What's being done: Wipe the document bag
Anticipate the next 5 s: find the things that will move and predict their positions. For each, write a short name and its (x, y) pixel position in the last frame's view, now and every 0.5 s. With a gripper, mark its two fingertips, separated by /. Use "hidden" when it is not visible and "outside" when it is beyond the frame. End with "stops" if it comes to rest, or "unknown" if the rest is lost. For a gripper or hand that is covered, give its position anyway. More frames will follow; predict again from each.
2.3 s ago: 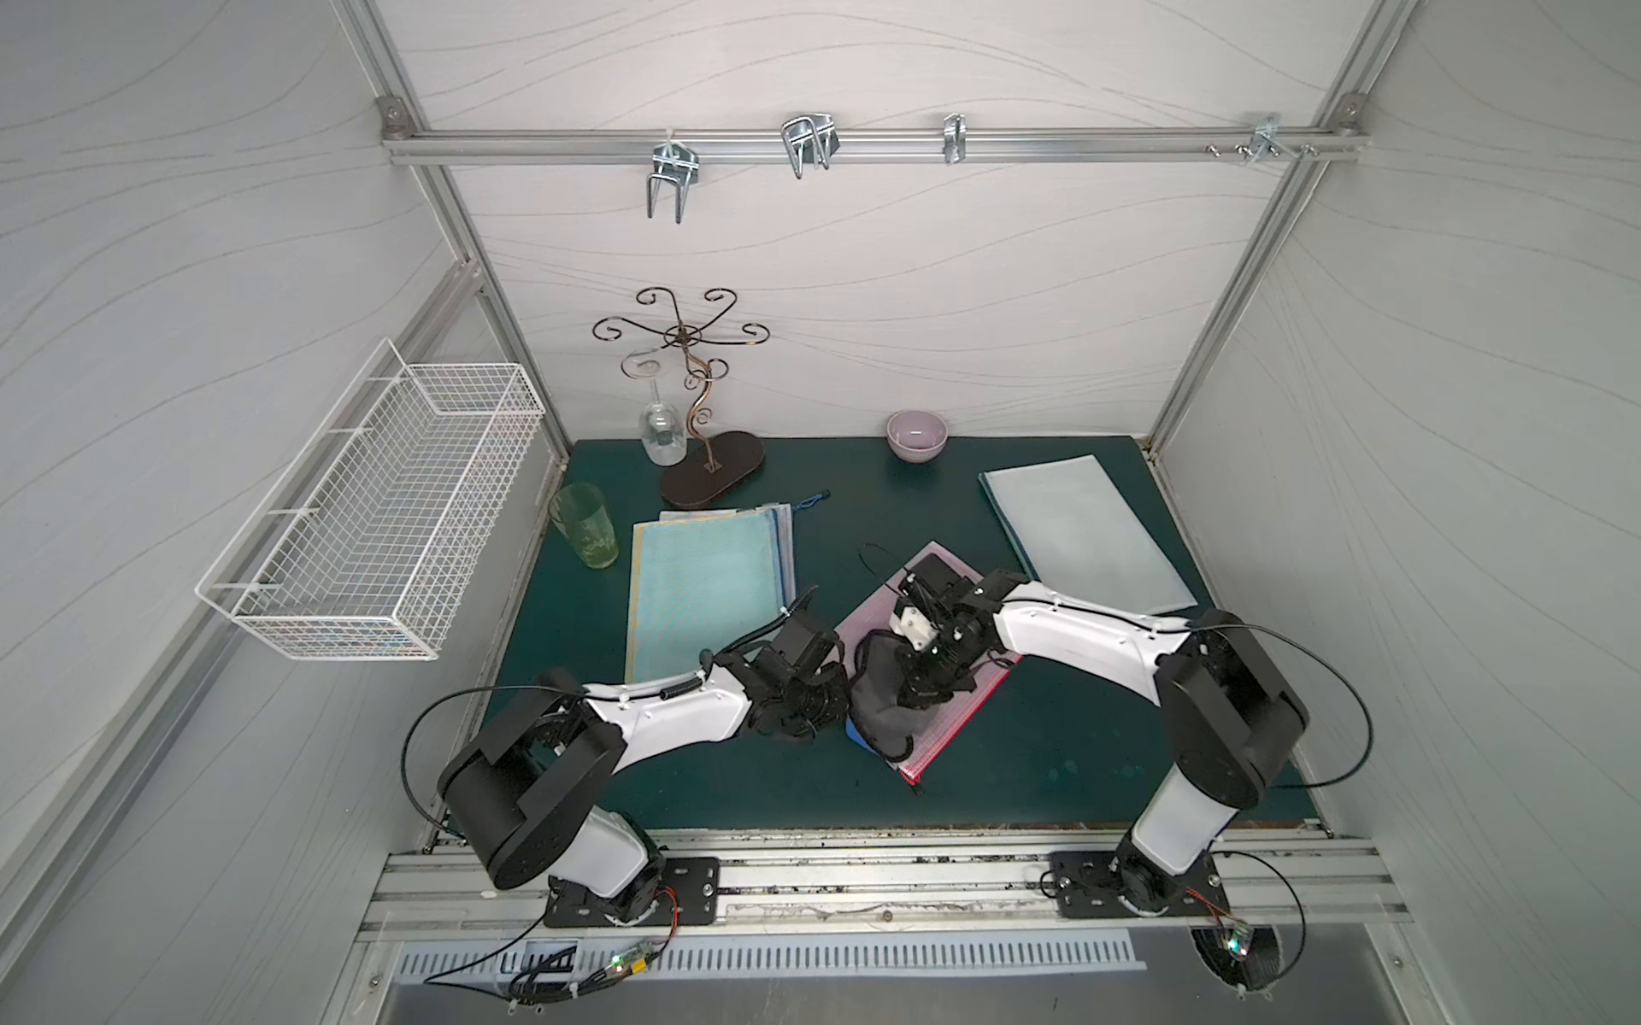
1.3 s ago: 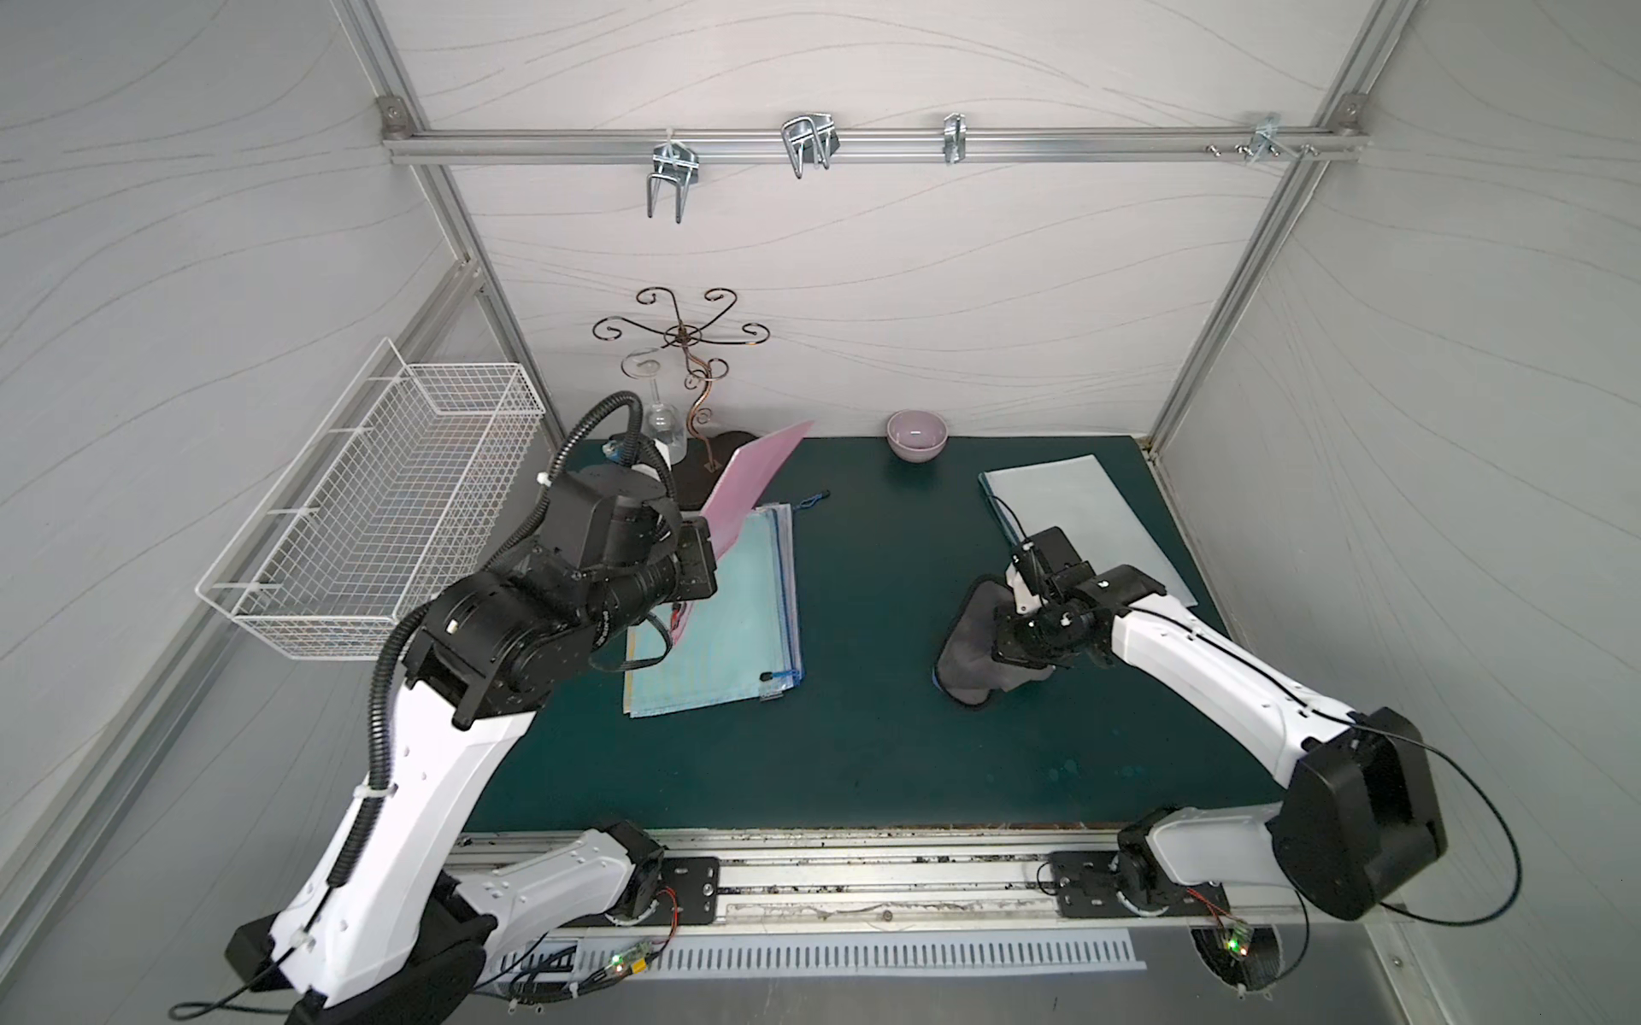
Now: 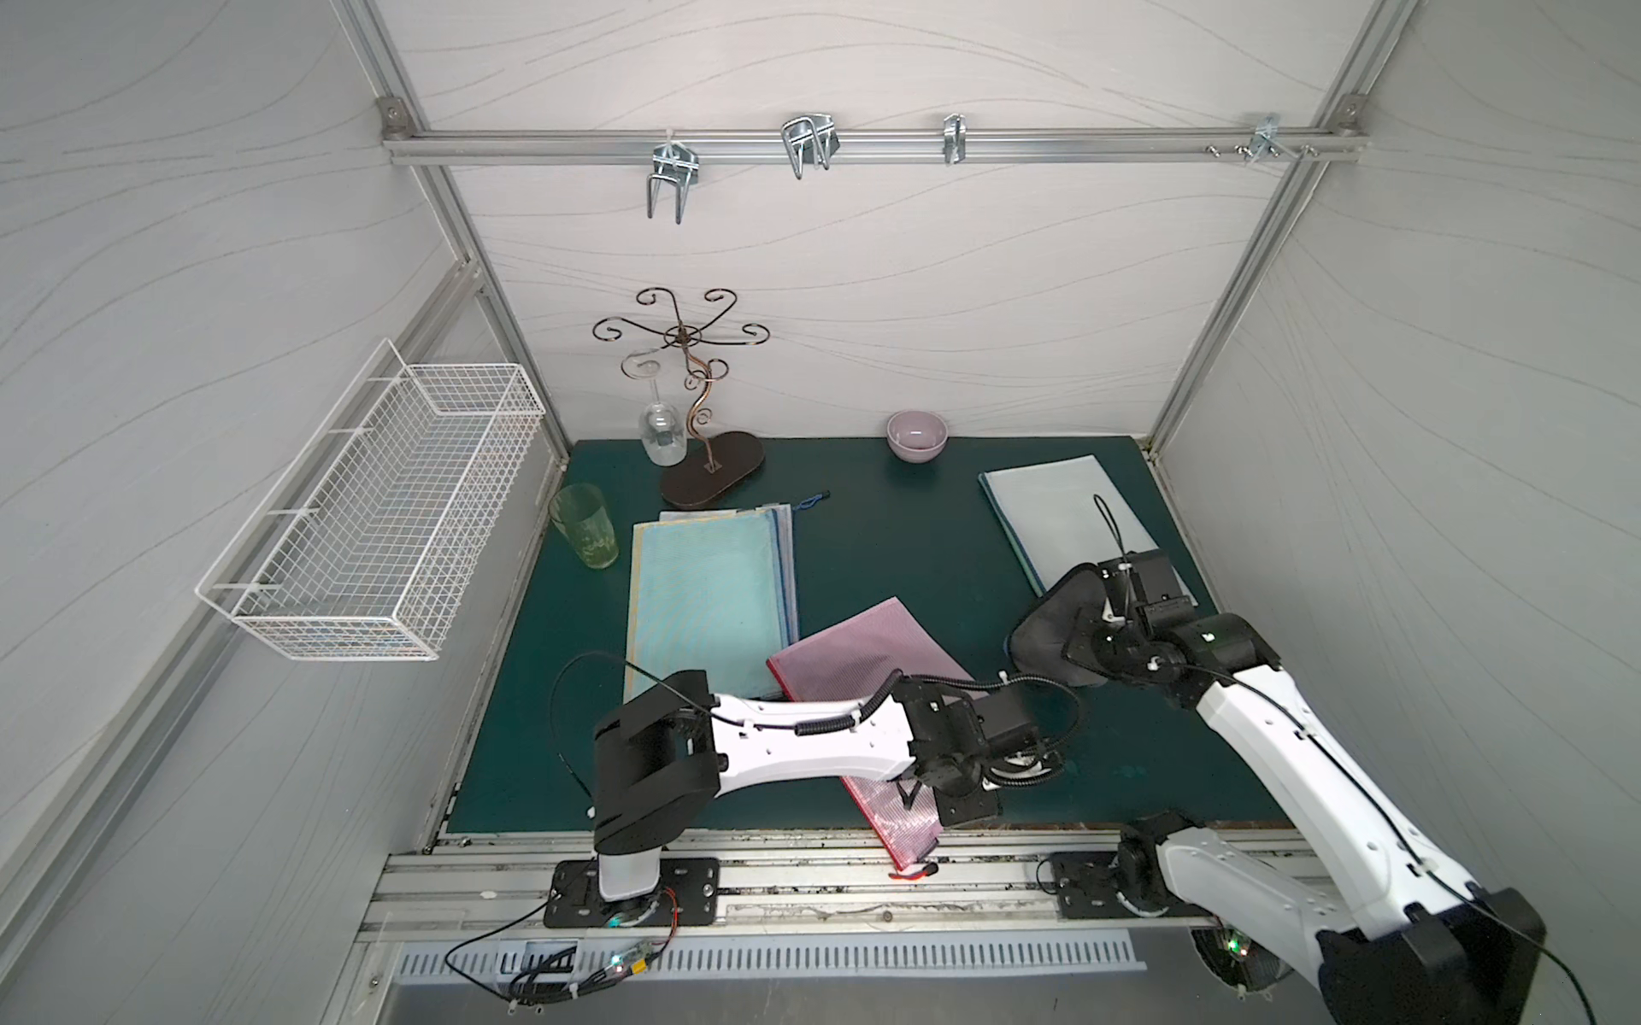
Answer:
pink document bag: (882, 715) (906, 689) (939, 675) stops
grey and blue cloth: (1067, 628) (1065, 628) (1062, 628) (1010, 618) (964, 605) (953, 599) (934, 621) (976, 668) (1041, 733) (1096, 723) (1102, 724)
robot's left gripper: (977, 793)/(977, 793) (967, 767)/(967, 767) (982, 753)/(979, 784) (947, 709)/(949, 711) (893, 734)/(893, 734) (894, 736)/(894, 736) (894, 736)/(894, 736) (894, 735)/(894, 735) (893, 734)/(893, 734) (885, 732)/(885, 732) (896, 711)/(896, 711)
robot's right gripper: (1078, 643)/(1081, 644) (1082, 642)/(1084, 643) (1074, 644)/(1077, 645) (1019, 630)/(1022, 630) (929, 647)/(931, 647) (955, 566)/(957, 566) (914, 652)/(917, 652) (957, 677)/(960, 677) (1031, 722)/(1033, 723) (1134, 727)/(1136, 729) (1088, 687)/(1147, 740)

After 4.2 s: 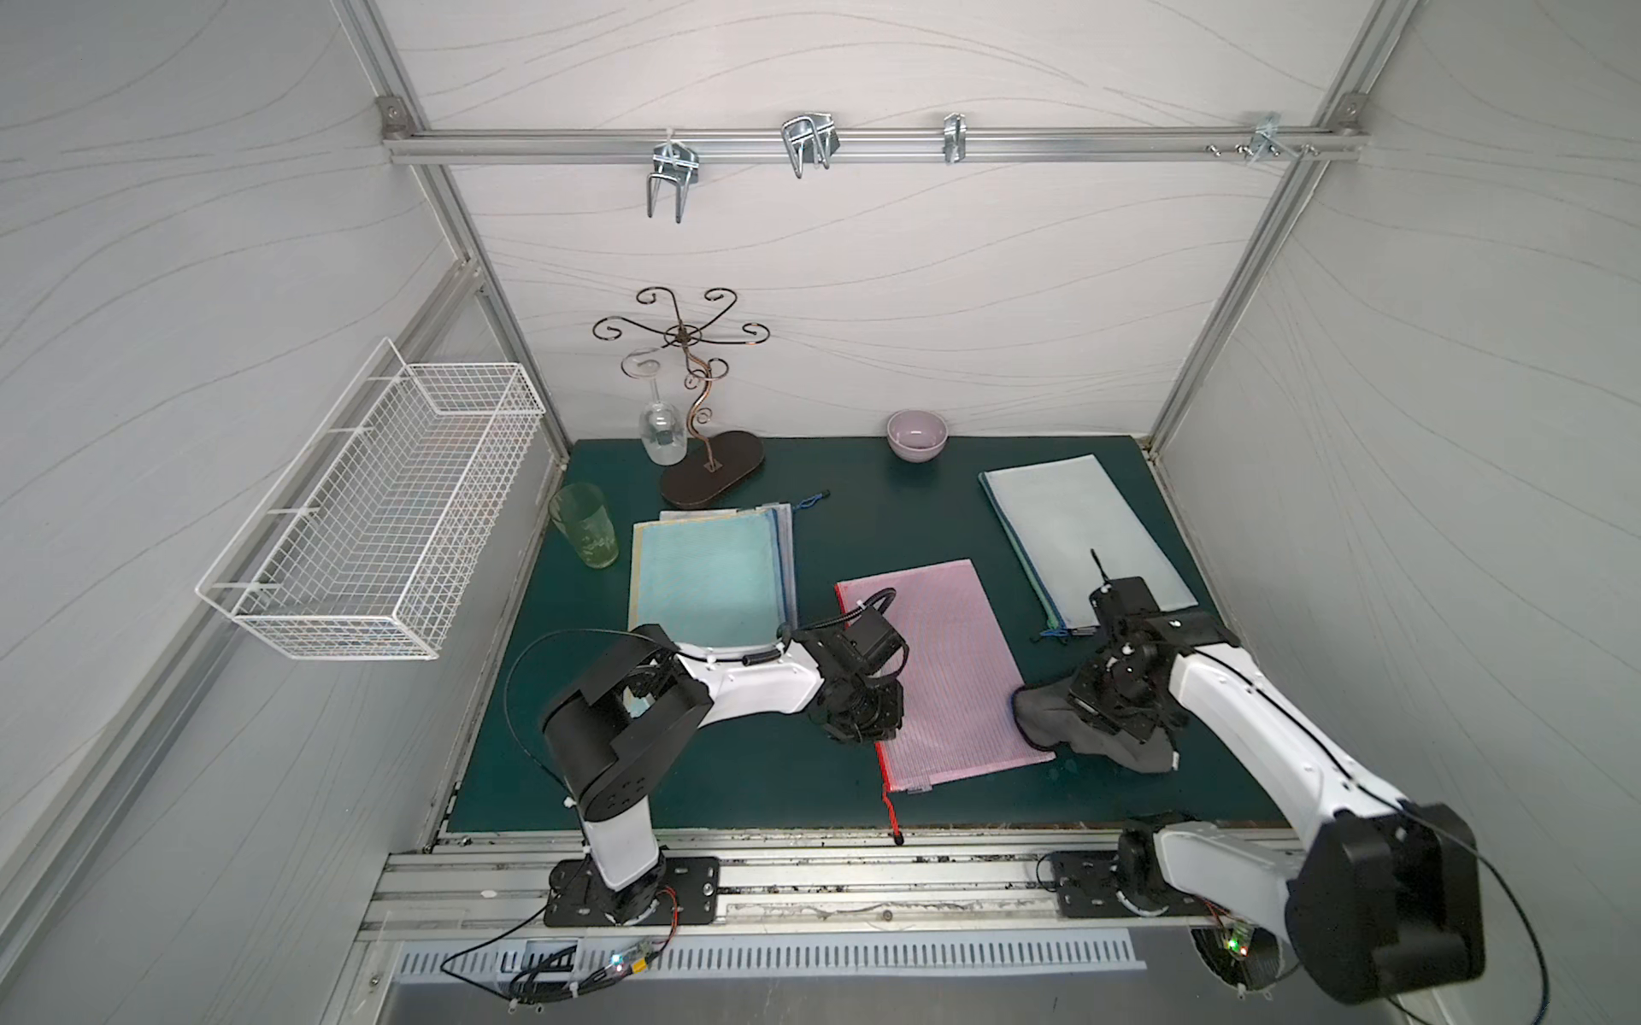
pink document bag: (941, 674) (939, 675) (937, 676) (936, 676) (936, 676) (933, 675) (927, 673) (918, 665) (942, 590) (1014, 538) (1054, 527)
robot's left gripper: (892, 733)/(892, 733) (879, 730)/(879, 730) (947, 700)/(954, 700) (967, 698)/(975, 699) (915, 722)/(925, 720) (901, 724)/(911, 722) (901, 721)/(911, 719) (890, 718)/(901, 715) (840, 645)/(869, 638) (829, 672)/(857, 666) (831, 681)/(859, 675)
robot's right gripper: (1086, 720)/(1088, 722) (1104, 705)/(1153, 749) (1082, 682)/(1141, 733) (1045, 679)/(1078, 702) (987, 719)/(1040, 740) (990, 733)/(1046, 752) (957, 732)/(999, 747) (969, 714)/(971, 714) (1009, 604)/(1010, 604) (1103, 547)/(1104, 547) (1125, 547)/(1126, 547)

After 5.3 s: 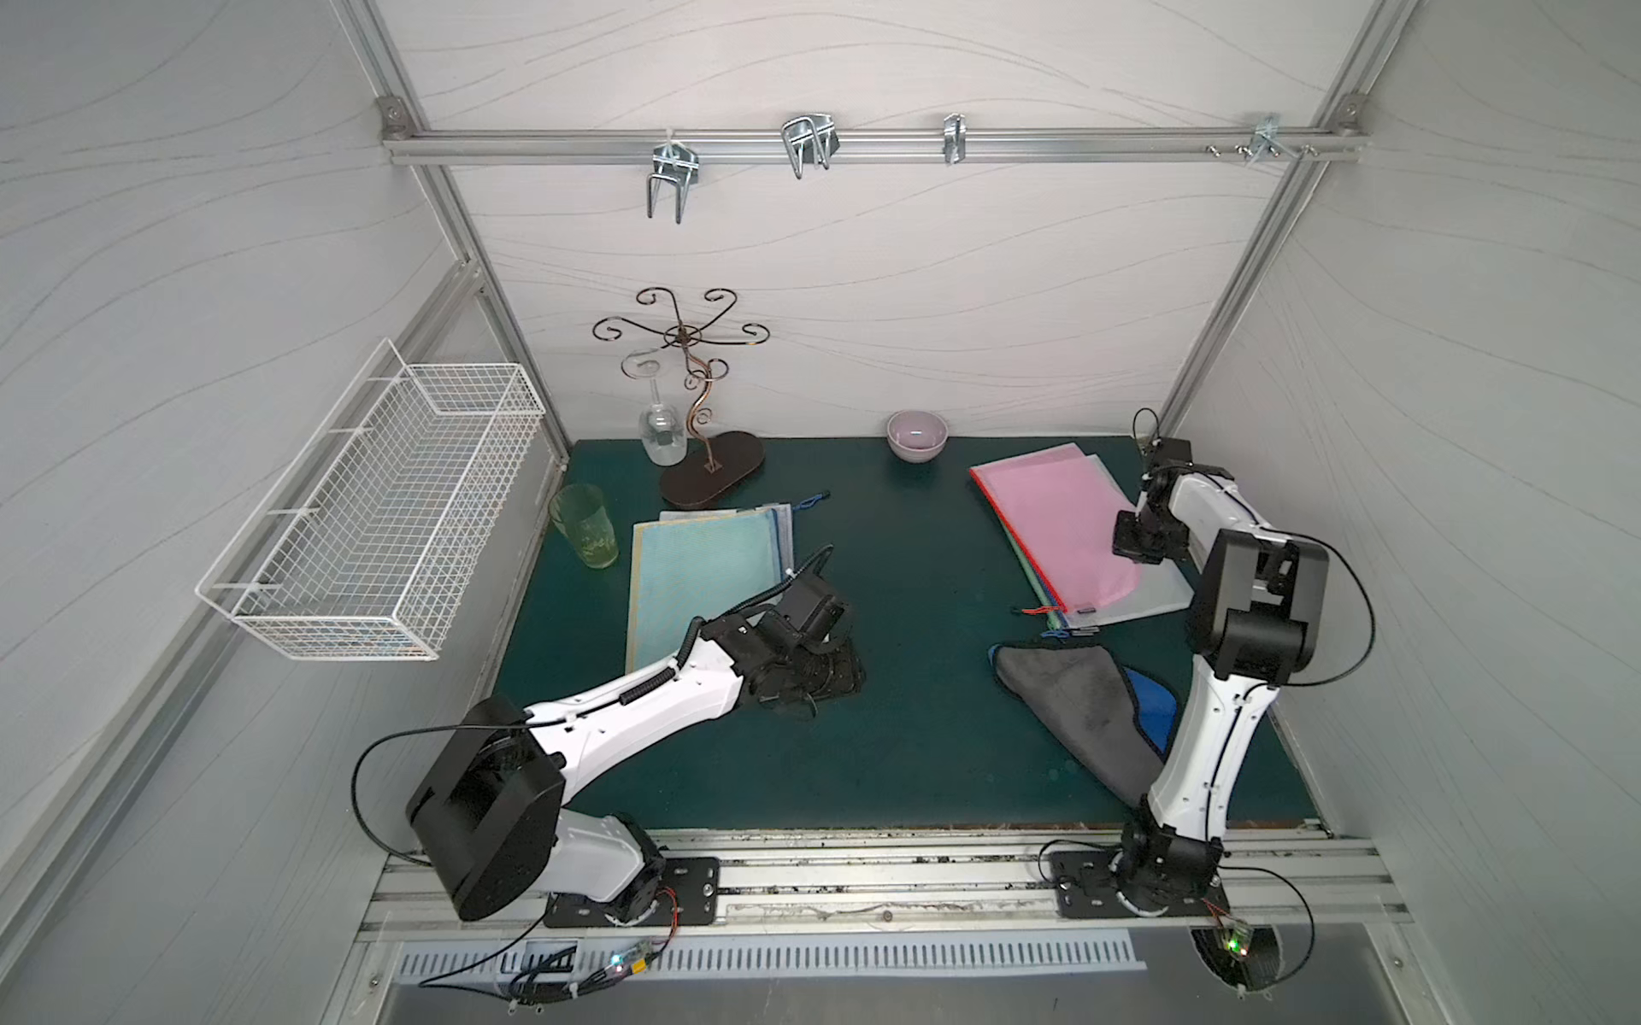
blue document bag: (708, 610) (708, 610) (708, 610) (708, 610) (710, 610) (713, 610) (713, 610) (718, 597) (755, 604) (855, 652) (895, 653)
robot's left gripper: (837, 681)/(863, 675) (839, 679)/(866, 673) (839, 678)/(866, 672) (798, 677)/(838, 666) (751, 685)/(796, 672) (763, 652)/(798, 646) (776, 651)/(793, 648) (781, 643)/(781, 643) (819, 632)/(819, 632) (938, 682)/(938, 682) (967, 700)/(987, 694)
robot's right gripper: (1135, 559)/(1136, 559) (1140, 576)/(1142, 577) (1132, 575)/(1164, 583) (1107, 526)/(1171, 543) (951, 578)/(1010, 581) (945, 583)/(1004, 586) (943, 584)/(1001, 587) (940, 584)/(997, 587) (945, 597)/(1004, 600) (1016, 672)/(1085, 686) (1034, 692)/(1095, 719)

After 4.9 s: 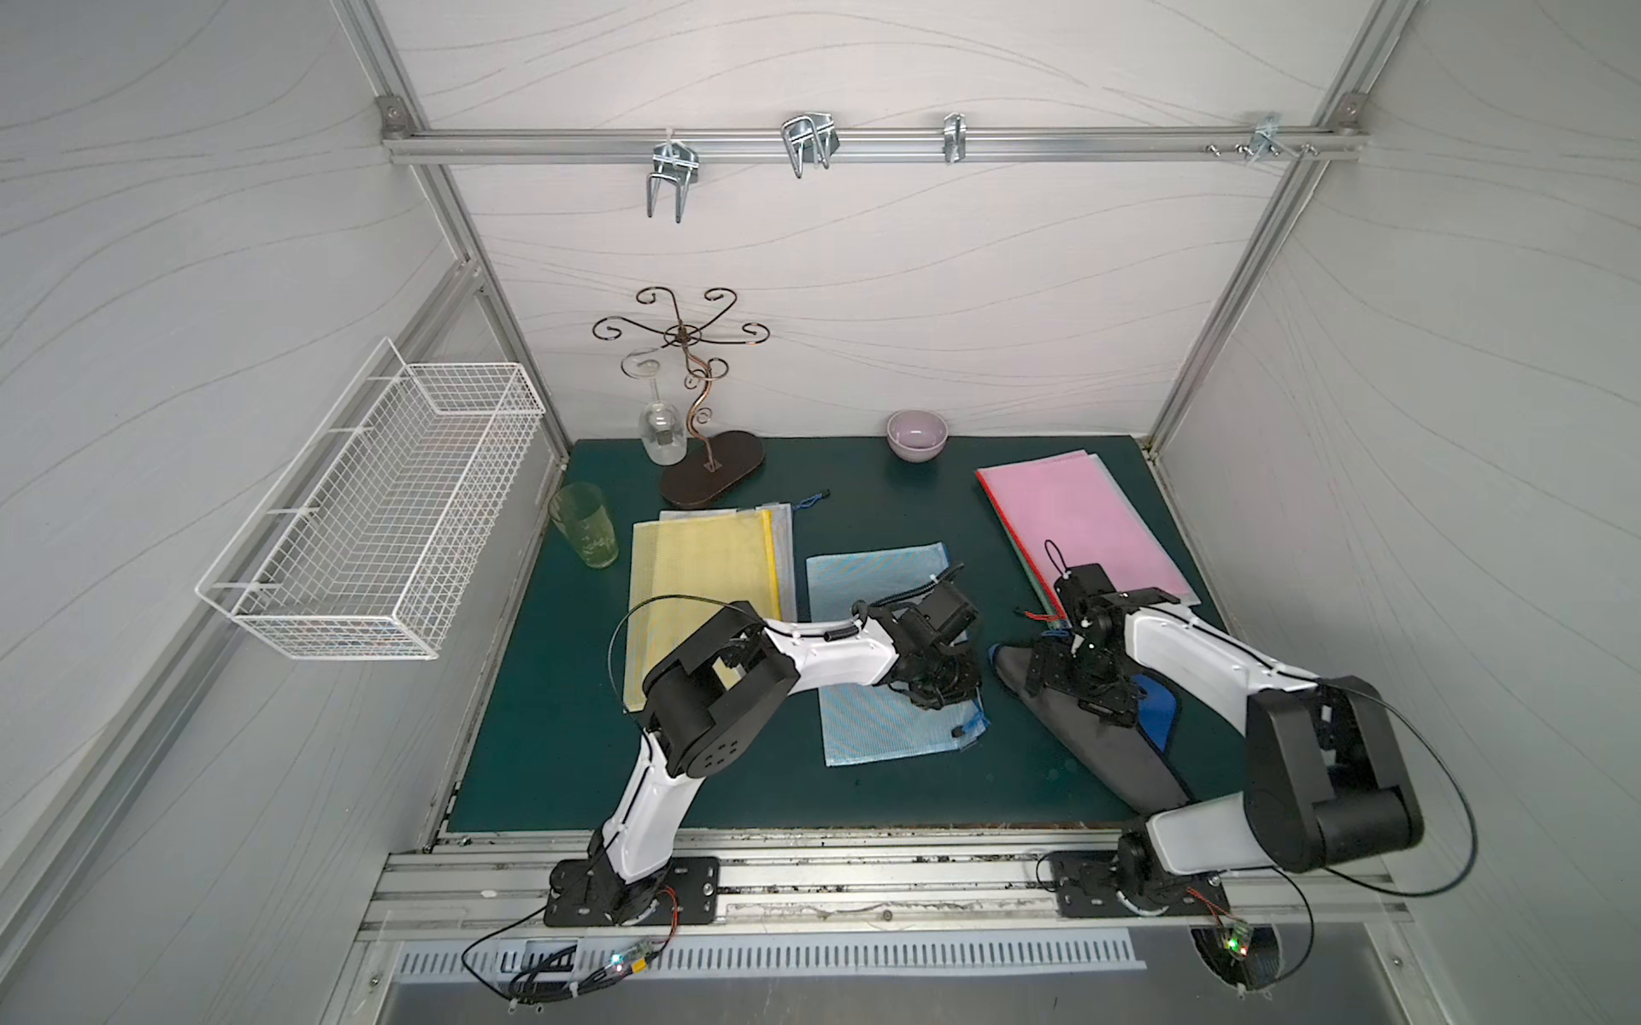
grey and blue cloth: (1097, 715) (1078, 715) (971, 665) (903, 659) (901, 631) (936, 656) (916, 662) (1019, 713) (1078, 720) stops
robot's left gripper: (976, 694)/(976, 694) (942, 697)/(973, 688) (869, 730)/(869, 730) (867, 727)/(867, 727) (863, 727)/(863, 727) (863, 727)/(863, 727) (862, 727)/(862, 727) (841, 728)/(841, 728) (927, 697)/(959, 700) (956, 706)/(1000, 715) (962, 708)/(984, 715)
robot's right gripper: (1034, 695)/(1099, 720) (1057, 701)/(1060, 703) (946, 667)/(949, 667) (860, 620)/(862, 621) (871, 683)/(873, 683) (917, 584)/(919, 584) (858, 690)/(860, 690) (1006, 679)/(1009, 680) (1063, 707)/(1066, 708) stops

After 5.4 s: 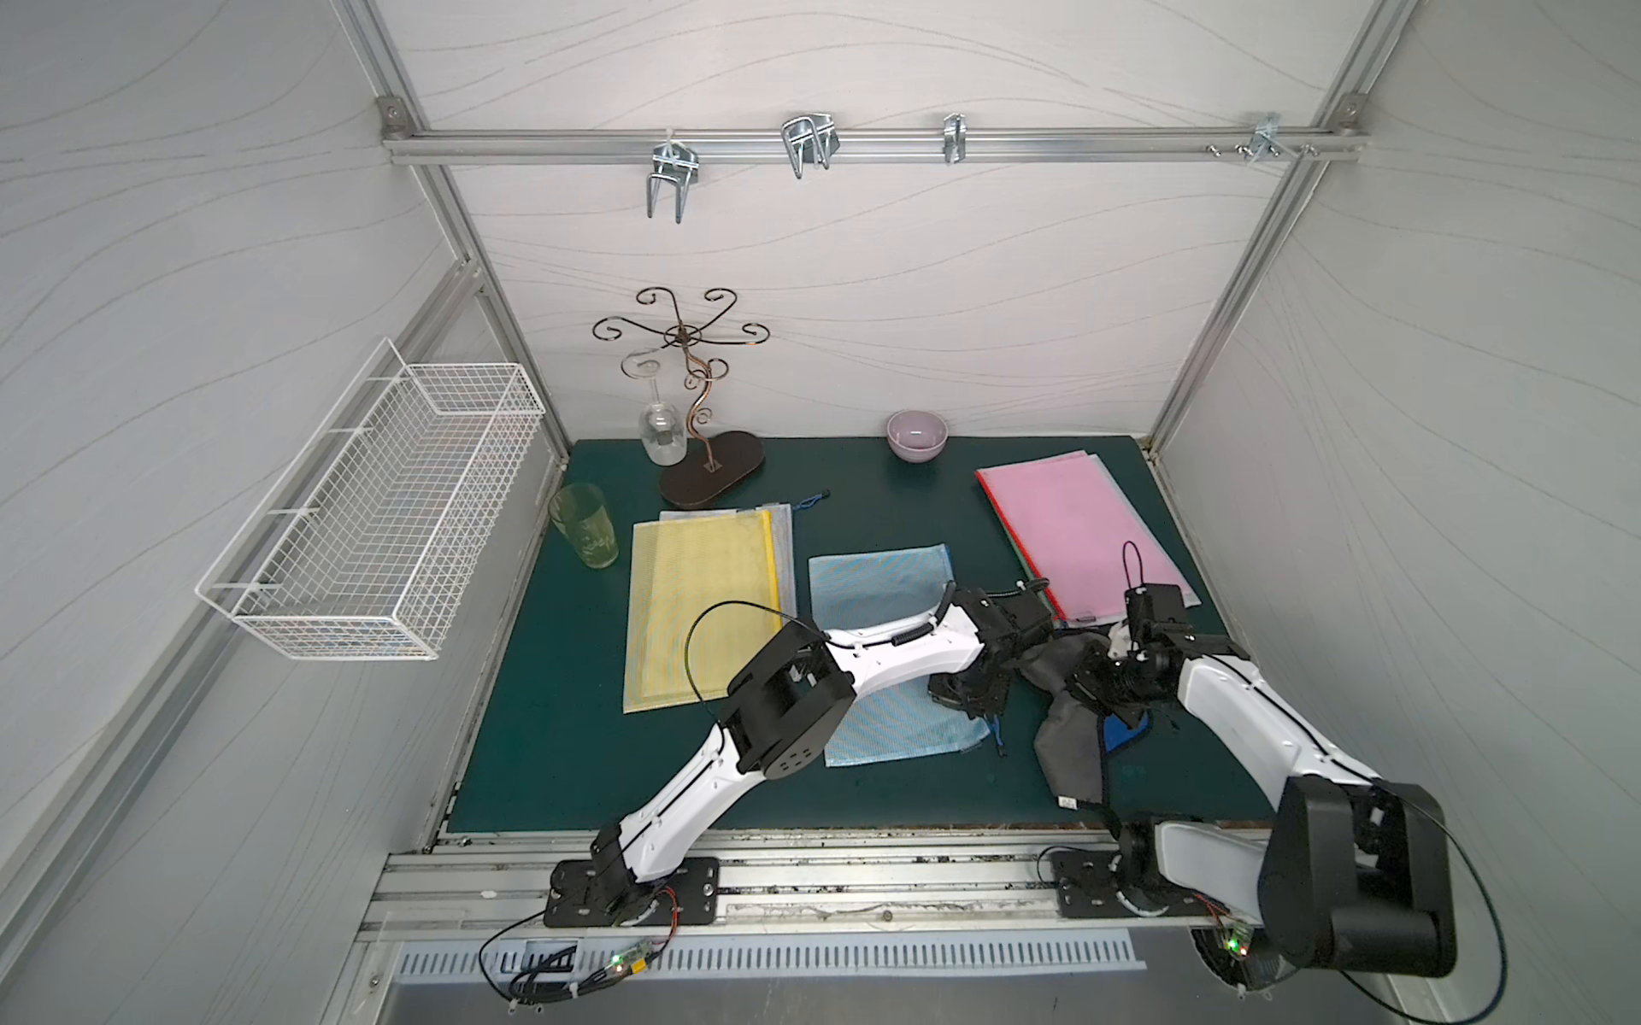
blue document bag: (897, 653) (899, 656) (895, 656) (896, 656) (897, 656) (1021, 577) (961, 648) (943, 671) stops
grey and blue cloth: (1077, 712) (1077, 712) (1077, 712) (1078, 713) (1079, 715) (1079, 715) (1079, 715) (1070, 672) (965, 694) (897, 594) (938, 697)
robot's left gripper: (966, 711)/(970, 712) (957, 713)/(962, 714) (960, 693)/(1003, 709) (960, 701)/(983, 711) (966, 705)/(966, 705) (1037, 596)/(1037, 596) (916, 676)/(916, 676) (868, 725)/(868, 725) stops
robot's right gripper: (1066, 692)/(1068, 694) (1067, 692)/(1069, 694) (1069, 692)/(1071, 694) (1070, 692)/(1072, 694) (1071, 693)/(1074, 696) (1072, 694)/(1074, 696) (1070, 693)/(1072, 695) (1067, 672)/(1070, 674) (924, 693)/(927, 694) (883, 574)/(885, 575) (913, 728)/(916, 728)

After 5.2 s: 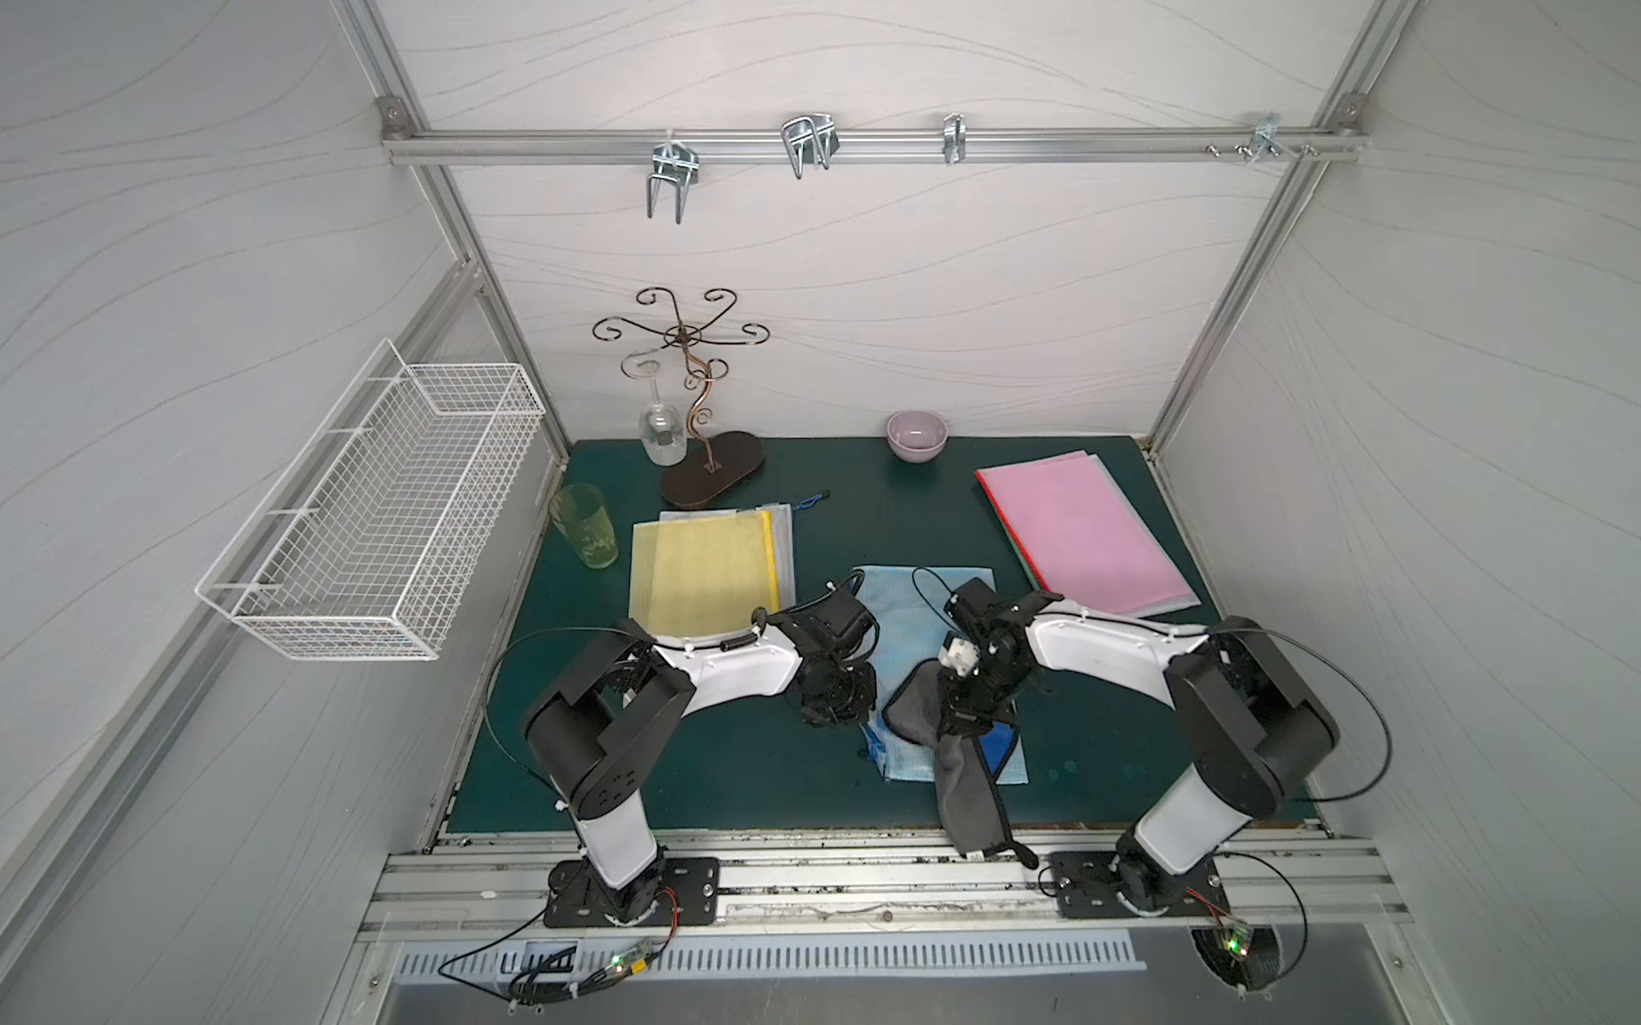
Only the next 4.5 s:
blue document bag: (941, 674) (930, 667) (928, 669) (898, 642) (871, 612) (923, 570) (1023, 527) (1074, 536) (1089, 560) (1087, 556)
grey and blue cloth: (956, 746) (973, 648) (959, 751) (1020, 748) (1046, 748) stops
robot's left gripper: (866, 719)/(866, 719) (863, 719)/(863, 719) (863, 718)/(863, 718) (850, 691)/(850, 691) (837, 630)/(837, 630) (943, 529)/(943, 529) (1053, 436)/(1053, 436) (1048, 530)/(1048, 530) (1053, 577)/(1053, 577) (1035, 563)/(1035, 563)
robot's right gripper: (940, 737)/(943, 738) (980, 599)/(982, 599) (940, 747)/(942, 748) (1040, 705)/(1043, 706) (1020, 715)/(1068, 738) (1045, 743)/(1048, 744) stops

